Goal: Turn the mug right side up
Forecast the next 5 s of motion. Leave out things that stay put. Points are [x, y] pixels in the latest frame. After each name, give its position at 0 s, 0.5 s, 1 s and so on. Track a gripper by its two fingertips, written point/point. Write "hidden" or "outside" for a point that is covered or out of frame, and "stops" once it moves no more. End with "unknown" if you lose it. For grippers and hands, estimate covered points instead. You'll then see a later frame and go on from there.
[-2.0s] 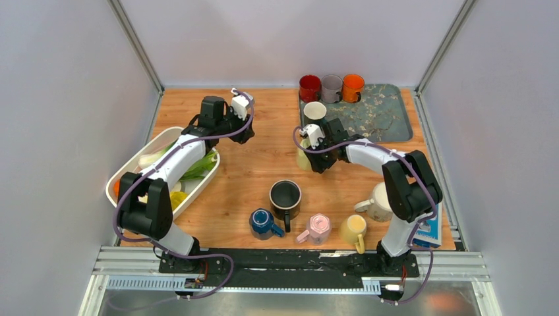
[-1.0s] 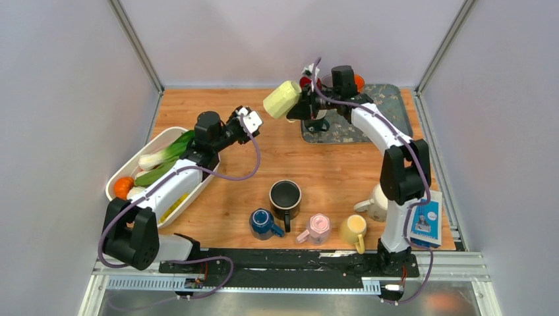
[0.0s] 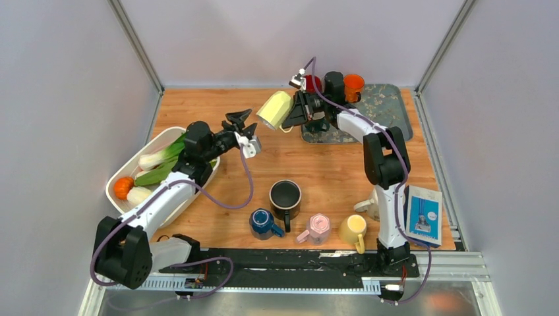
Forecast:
pale yellow-green mug: [275, 110] [272, 110] [270, 114] [262, 126] [260, 128] [261, 125] [262, 125] [266, 127] [313, 94] [335, 97] [335, 110]
robot's left gripper: [252, 111]/[257, 123] [262, 103]/[265, 110] [259, 109]/[259, 109] [255, 117]/[255, 117] [254, 125]/[255, 125] [257, 123]/[257, 123] [259, 122]/[260, 122] [250, 112]/[262, 116] [243, 100]/[255, 104] [252, 106]/[261, 110] [252, 112]/[261, 115]
robot's right gripper: [282, 126]/[281, 126] [279, 125]/[279, 126] [285, 116]/[281, 118] [296, 101]/[311, 85] [287, 132]/[292, 108] [281, 128]/[280, 115] [281, 127]/[280, 123] [285, 132]/[285, 128] [325, 103]/[327, 100] [342, 107]/[344, 106] [342, 119]/[344, 118]

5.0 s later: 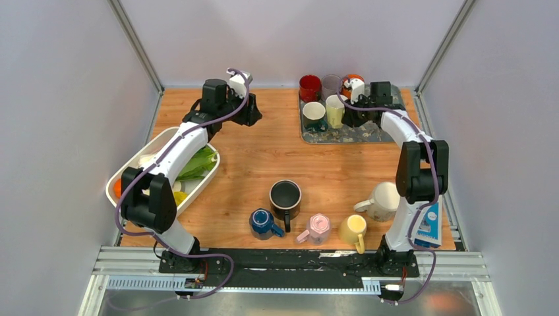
pink mug: [317, 229] [317, 229] [317, 229] [317, 229] [317, 229] [317, 229] [317, 229] [317, 229] [317, 229] [318, 224] [319, 212]
robot's left gripper: [252, 112]/[261, 115] [250, 114]/[260, 118] [247, 117]/[257, 121] [249, 120]/[258, 123] [251, 120]/[260, 124] [251, 124]/[261, 128] [252, 122]/[261, 126] [250, 122]/[259, 125] [249, 128]/[258, 132] [247, 129]/[256, 133] [245, 128]/[253, 133]
robot's right gripper: [342, 121]/[345, 119] [340, 123]/[342, 122] [335, 137]/[347, 131] [339, 130]/[357, 119] [338, 188]/[345, 163] [357, 227]/[350, 198] [340, 200]/[341, 175] [328, 203]/[330, 181] [323, 219]/[322, 196] [319, 219]/[320, 197] [321, 197]/[326, 178]

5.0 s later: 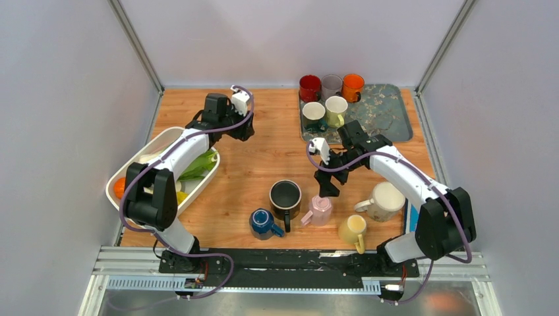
pink mug: [319, 210] [312, 171] [310, 165] [314, 177] [300, 171] [290, 167] [289, 165] [287, 164] [281, 160] [281, 158] [280, 149]
robot's left gripper: [245, 128]/[253, 132] [242, 127]/[250, 132] [241, 126]/[250, 131] [242, 124]/[251, 128] [241, 126]/[250, 130] [238, 131]/[247, 135] [242, 137]/[251, 142] [241, 136]/[250, 141] [241, 135]/[249, 140] [255, 149]/[261, 157] [273, 157]/[276, 165]
robot's right gripper: [321, 195]/[326, 176] [309, 158]/[315, 138] [314, 158]/[324, 138] [310, 166]/[322, 148] [301, 161]/[312, 143] [286, 152]/[296, 132] [303, 162]/[314, 141] [297, 159]/[307, 140] [297, 142]/[310, 125] [296, 158]/[307, 138] [292, 162]/[304, 146]

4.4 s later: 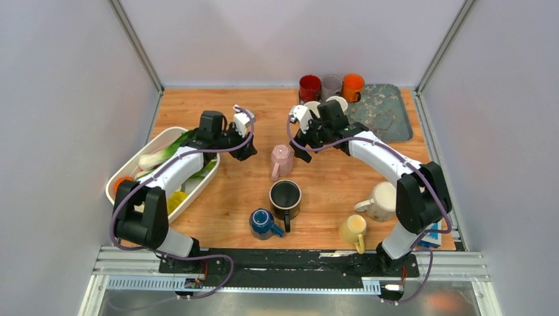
pink mug: [281, 160] [280, 151] [278, 142] [279, 139] [281, 138] [276, 132] [273, 128] [273, 120] [271, 115] [264, 118] [256, 123]
robot's left gripper: [251, 145]/[257, 152] [271, 158]/[274, 165] [276, 150]/[280, 156] [250, 139]/[256, 145] [245, 144]/[252, 150] [242, 143]/[250, 149] [241, 138]/[250, 149] [249, 121]/[256, 136] [260, 111]/[264, 121] [261, 115]/[261, 115] [249, 114]/[249, 115]
robot's right gripper: [295, 156]/[306, 136] [292, 162]/[303, 144] [289, 136]/[304, 123] [285, 142]/[299, 130] [278, 149]/[293, 139] [282, 146]/[286, 144] [282, 147]/[284, 146] [284, 129]/[285, 129] [279, 135]/[279, 136] [283, 127]/[281, 129] [292, 119]/[298, 97]

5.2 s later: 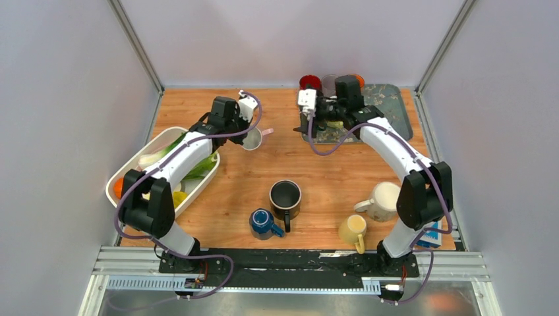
pink mug: [252, 136] [256, 130] [256, 131] [257, 136] [299, 117] [355, 92] [366, 100] [357, 105] [355, 108] [359, 127] [357, 130]
robot's left gripper: [246, 134]/[246, 134] [251, 129]/[251, 130] [253, 131]/[253, 131] [251, 128]/[259, 132] [228, 103]/[240, 106] [235, 111]/[245, 113] [235, 111]/[245, 113] [232, 111]/[242, 113] [232, 113]/[243, 115] [237, 126]/[247, 132] [243, 129]/[251, 137]
robot's right gripper: [293, 130]/[296, 103] [279, 137]/[277, 117] [275, 139]/[272, 127] [279, 139]/[278, 136] [305, 128]/[306, 125] [364, 98]/[367, 96] [369, 116]/[372, 115] [360, 119]/[362, 119] [354, 123]/[361, 121] [356, 115]/[379, 109] [361, 131]/[382, 124]

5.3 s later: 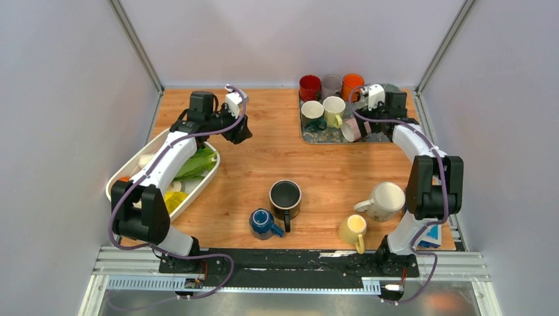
pink mug: [355, 128] [353, 128] [355, 126] [366, 119] [363, 116] [365, 117] [366, 120] [362, 115] [359, 113] [357, 114] [359, 120]
robot's right gripper: [359, 128]/[380, 118] [351, 130]/[369, 122] [362, 131]/[373, 125] [382, 121]/[382, 120] [375, 109]/[375, 109] [374, 108]/[374, 108] [372, 107]/[372, 106] [367, 103]/[367, 102] [361, 102]/[362, 97] [359, 104]/[360, 102] [359, 112]/[361, 106]

